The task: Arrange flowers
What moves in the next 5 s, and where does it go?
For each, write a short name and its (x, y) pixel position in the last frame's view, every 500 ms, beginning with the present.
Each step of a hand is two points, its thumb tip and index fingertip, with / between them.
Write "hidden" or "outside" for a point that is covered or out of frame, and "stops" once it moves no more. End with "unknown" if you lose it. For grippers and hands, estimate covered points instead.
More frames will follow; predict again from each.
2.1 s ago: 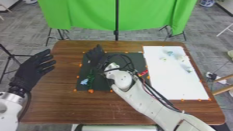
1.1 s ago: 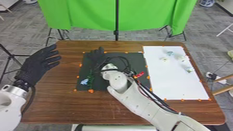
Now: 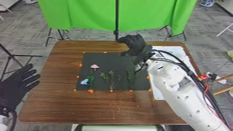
pale blue-white flower head: hidden hidden (189, 69) (185, 66) (156, 58) (115, 60) (108, 65) (104, 68) stops
left robot hand: (25, 76)/(32, 65) (28, 76)/(35, 64) (29, 75)/(36, 63) (29, 73)/(35, 62) (29, 72)/(35, 61) (32, 71)/(39, 60) (33, 71)/(40, 60) (34, 71)/(40, 59) (34, 71)/(41, 60) (32, 73)/(39, 61) (31, 74)/(38, 62)
right robot hand: (121, 54)/(117, 41) (164, 60)/(167, 48) (181, 67)/(184, 57) (184, 68)/(187, 61) (157, 61)/(158, 55) (116, 62)/(115, 56) (109, 65)/(107, 60) (105, 67)/(102, 62) (105, 67)/(102, 61) (127, 56)/(126, 47) (150, 54)/(150, 45)

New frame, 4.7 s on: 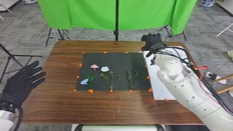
white daisy head: hidden hidden (164, 60) (164, 60) (164, 60) (164, 60) (160, 59) (147, 58) (114, 64) (114, 68) (114, 72)
right robot hand: (142, 49)/(142, 39) (155, 58)/(156, 49) (165, 64)/(167, 57) (163, 62)/(165, 55) (162, 61)/(164, 54) (162, 63)/(164, 56) (159, 63)/(161, 56) (147, 61)/(147, 55) (115, 66)/(112, 59) (116, 68)/(112, 62) (117, 69)/(113, 62)

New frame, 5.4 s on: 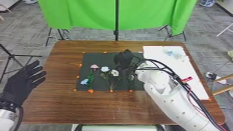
large cream flower head: (182, 58) (182, 58) (182, 58) (182, 59) (158, 57) (142, 59) (132, 63) (132, 66) stops
right robot hand: (117, 68)/(114, 59) (140, 53)/(139, 40) (178, 57)/(181, 43) (180, 63)/(183, 56) (158, 61)/(160, 54) (143, 62)/(143, 55) (134, 64)/(133, 58) (134, 64)/(133, 58) (147, 62)/(146, 54) (169, 58)/(169, 47) (169, 59)/(168, 52)

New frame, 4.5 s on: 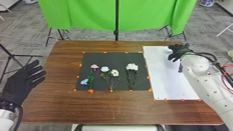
teal flower head: (170, 53) (170, 56) (163, 60) (153, 70) (147, 80) (145, 82) (143, 79) stops
left robot hand: (32, 72)/(39, 61) (32, 72)/(38, 61) (32, 73)/(38, 61) (32, 73)/(38, 61) (32, 73)/(39, 61) (32, 72)/(39, 61) (33, 72)/(40, 61) (37, 72)/(42, 61) (41, 71)/(45, 60) (47, 67)/(50, 57) (50, 66)/(54, 56)
right robot hand: (169, 58)/(169, 47) (169, 59)/(168, 52) (162, 59)/(162, 55) (152, 69)/(150, 63) (146, 79)/(144, 72) (142, 80)/(140, 73) (142, 76)/(141, 68) (147, 69)/(149, 56) (152, 61)/(156, 44) (157, 71)/(163, 53) (157, 66)/(165, 48)

